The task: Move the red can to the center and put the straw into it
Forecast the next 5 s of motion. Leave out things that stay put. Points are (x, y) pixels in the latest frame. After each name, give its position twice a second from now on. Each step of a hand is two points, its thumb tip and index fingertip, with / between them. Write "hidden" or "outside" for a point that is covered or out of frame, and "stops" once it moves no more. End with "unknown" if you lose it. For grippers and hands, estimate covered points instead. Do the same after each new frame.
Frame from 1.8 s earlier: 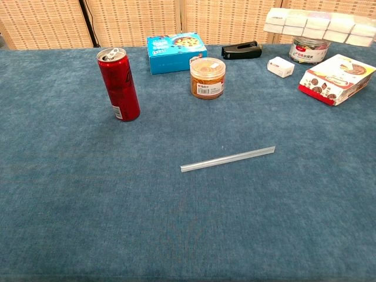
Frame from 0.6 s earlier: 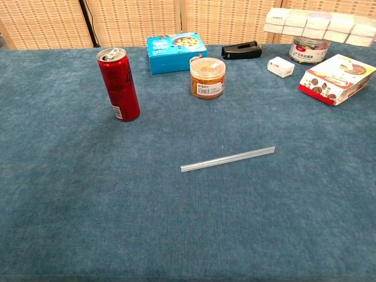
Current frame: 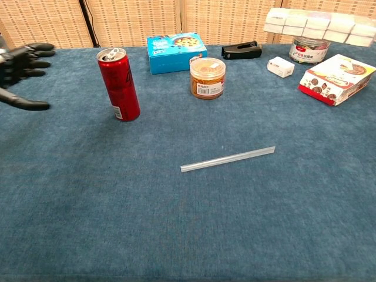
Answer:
red soda can: (119, 85) (119, 85) (119, 85) (119, 85) (118, 85) (118, 83) (160, 68) (216, 60) (251, 79) (253, 92) (250, 98)
left robot hand: (48, 106)/(53, 46) (103, 106)/(103, 56) (117, 99)/(116, 51) (128, 90)/(128, 49) (127, 85)/(128, 58) (126, 83)/(128, 60) (170, 68)/(171, 42) (228, 60)/(228, 32) (264, 79)/(265, 53) (265, 93)/(267, 66) (261, 101)/(262, 68)

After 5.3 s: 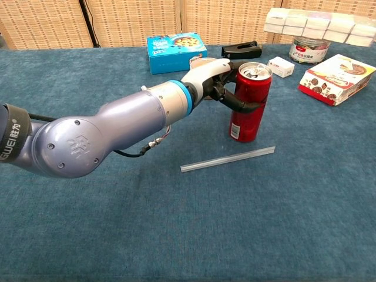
left robot hand: (259, 106)/(258, 67) (252, 102)/(250, 60) (238, 91)/(237, 48) (209, 72)/(213, 27) (105, 45)/(107, 3) (14, 39)/(13, 0) outside outside outside outside outside
right robot hand: outside outside outside outside outside outside outside (357, 179)/(315, 112) (318, 199)/(255, 136) (267, 200)/(222, 156) (259, 187)/(224, 148)

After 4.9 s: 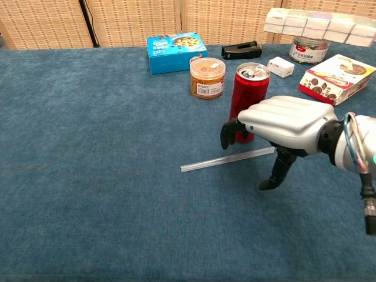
right robot hand: (261, 187)/(225, 147) (252, 189)/(222, 150) (250, 187)/(223, 150) (245, 174)/(225, 147) (239, 169)/(225, 150) (232, 170)/(220, 152) (226, 171)/(215, 156) (220, 170)/(212, 159) (217, 168)/(212, 162) (214, 169)/(210, 163) (210, 167)/(206, 159)

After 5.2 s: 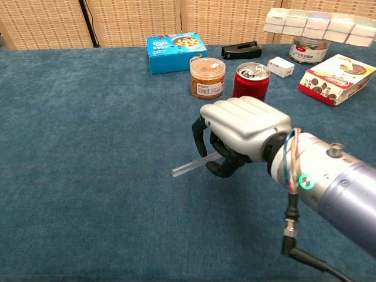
clear plastic straw: (221, 154) (242, 133) (250, 129) (267, 113) (295, 75) (324, 26) (309, 8) (300, 5) (276, 5) (252, 9) (241, 11)
right robot hand: (209, 164)/(204, 156) (227, 140)/(224, 129) (239, 135)/(234, 124) (261, 118)/(257, 106) (293, 67)/(292, 59) (326, 0)/(329, 0) outside outside outside outside outside

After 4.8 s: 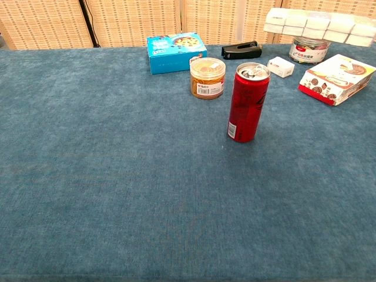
clear plastic straw: (242, 9) (239, 14) (242, 17) (245, 21) (247, 21) (249, 24) (251, 25) (251, 27) (252, 31) (253, 39) (252, 50)
right robot hand: outside (240, 0)/(242, 0) (243, 0)/(246, 0) (247, 0)/(249, 0) (249, 0)/(251, 0) (251, 0)/(253, 0) (254, 0)/(256, 0) (253, 1)/(256, 0) (254, 4)/(257, 0) (255, 12)/(259, 4) (257, 27)/(261, 17)

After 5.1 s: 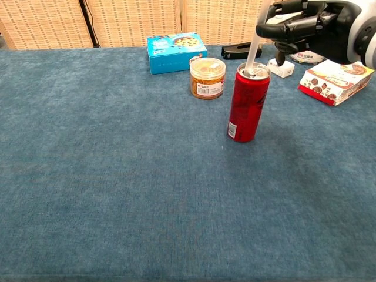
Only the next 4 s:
clear plastic straw: (252, 52) (251, 61) (251, 68) (251, 71) (250, 76) (245, 90) stops
right robot hand: (258, 30)/(261, 21) (256, 46)/(259, 36) (256, 56)/(258, 44) (256, 61)/(257, 48) (256, 61)/(256, 49) (260, 57)/(254, 46) (280, 43)/(272, 33) (333, 24)/(323, 11) outside

